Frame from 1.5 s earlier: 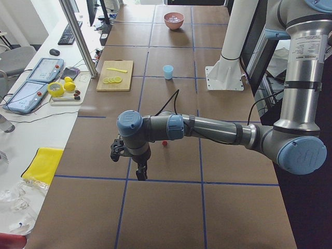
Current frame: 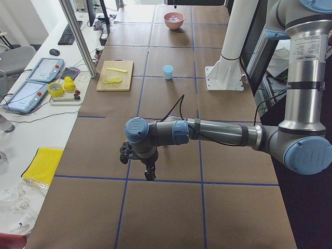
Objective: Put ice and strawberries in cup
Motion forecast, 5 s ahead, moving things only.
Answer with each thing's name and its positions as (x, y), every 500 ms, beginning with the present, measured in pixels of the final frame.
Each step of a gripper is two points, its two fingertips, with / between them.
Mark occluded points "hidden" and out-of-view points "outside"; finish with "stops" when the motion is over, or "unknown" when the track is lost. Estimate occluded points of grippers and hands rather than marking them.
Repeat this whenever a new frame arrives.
clear ice cube: (176, 21) (176, 21) (176, 21) (176, 21) (176, 21) (176, 21) (176, 21) (176, 20) (174, 20) (171, 20) (172, 38)
robot's left gripper: (154, 177)/(156, 159) (156, 177)/(158, 159) (157, 177)/(158, 159) (158, 177)/(159, 159) (158, 177)/(159, 158) (158, 176)/(159, 157) (158, 176)/(160, 157) (158, 175)/(160, 157) (159, 175)/(161, 156) (159, 172)/(161, 154) (164, 170)/(166, 151)
robot's right gripper: (175, 7)/(175, 4) (179, 13)/(179, 9) (178, 16)/(180, 12) (177, 19)/(179, 15) (177, 21)/(179, 17) (176, 21)/(178, 17) (176, 21)/(177, 17) (176, 20)/(177, 18) (175, 18)/(176, 17) (171, 18)/(172, 18) (171, 36)/(173, 35)

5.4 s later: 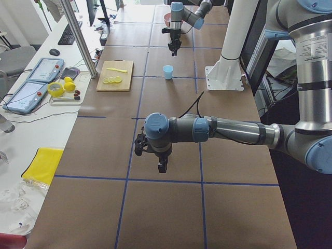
robot's right gripper: (172, 56)/(174, 55) (169, 65)/(171, 64) (167, 67)/(169, 66) (165, 67)/(170, 65) (165, 67)/(170, 65) (165, 67)/(170, 65) (165, 67)/(170, 65) (163, 56)/(168, 55) (165, 32)/(169, 29) (174, 17)/(174, 14) (176, 15)/(174, 11)

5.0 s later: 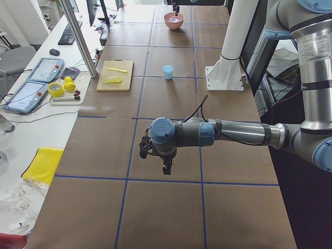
clear ice cube: (174, 19) (174, 19) (174, 19) (174, 19) (174, 19) (174, 18) (174, 16) (173, 14) (172, 21) (171, 37) (170, 57)
robot's right gripper: (176, 15)/(174, 11) (176, 17)/(174, 12) (176, 18)/(173, 14) (175, 18)/(173, 15) (175, 18)/(173, 15) (174, 17)/(173, 16) (174, 15)/(173, 13) (173, 12)/(172, 11) (172, 19)/(172, 18) (172, 37)/(173, 37) (169, 57)/(170, 56)

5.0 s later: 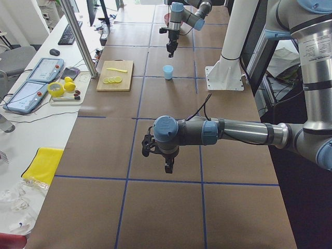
clear ice cube: (170, 57) (170, 62) (170, 64) (169, 66) hidden hidden hidden hidden hidden hidden hidden
robot's right gripper: (169, 57)/(170, 56) (169, 62)/(170, 62) (168, 64)/(169, 64) (167, 66)/(169, 65) (166, 66)/(170, 64) (166, 63)/(170, 61) (171, 43)/(173, 41) (174, 23)/(174, 19) (178, 17)/(175, 13) (175, 19)/(172, 15) (174, 21)/(172, 17)

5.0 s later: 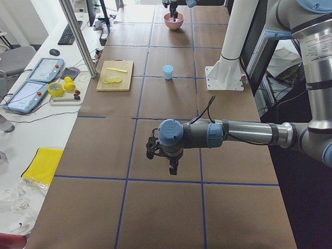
clear ice cube: (172, 21) (172, 21) (172, 21) (171, 20) (171, 17) (170, 15) (172, 20) (175, 35) (178, 50) (175, 59) (168, 65)
robot's right gripper: (175, 21)/(172, 16) (174, 21)/(171, 17) (173, 21)/(171, 18) (172, 21)/(171, 19) (171, 19)/(171, 18) (170, 15)/(169, 14) (171, 14)/(171, 14) (174, 28)/(175, 28) (178, 49)/(180, 49) (173, 61)/(174, 60) (165, 66)/(167, 65)

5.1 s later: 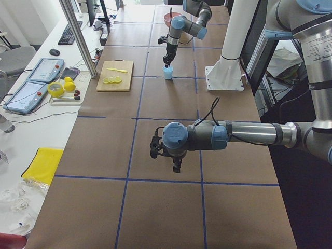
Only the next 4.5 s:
robot's left gripper: (178, 167)/(179, 148) (178, 167)/(179, 148) (178, 167)/(179, 148) (178, 167)/(179, 148) (178, 166)/(179, 147) (176, 160)/(178, 142) (173, 156)/(175, 140) (171, 148)/(172, 134) (166, 146)/(168, 133) (164, 148)/(166, 136)
robot's right gripper: (165, 67)/(167, 66) (165, 68)/(167, 67) (165, 68)/(167, 66) (164, 68)/(167, 66) (165, 64)/(168, 62) (166, 43)/(169, 41) (166, 21)/(169, 17) (169, 8)/(169, 4) (170, 6)/(170, 1) (170, 6)/(170, 1)

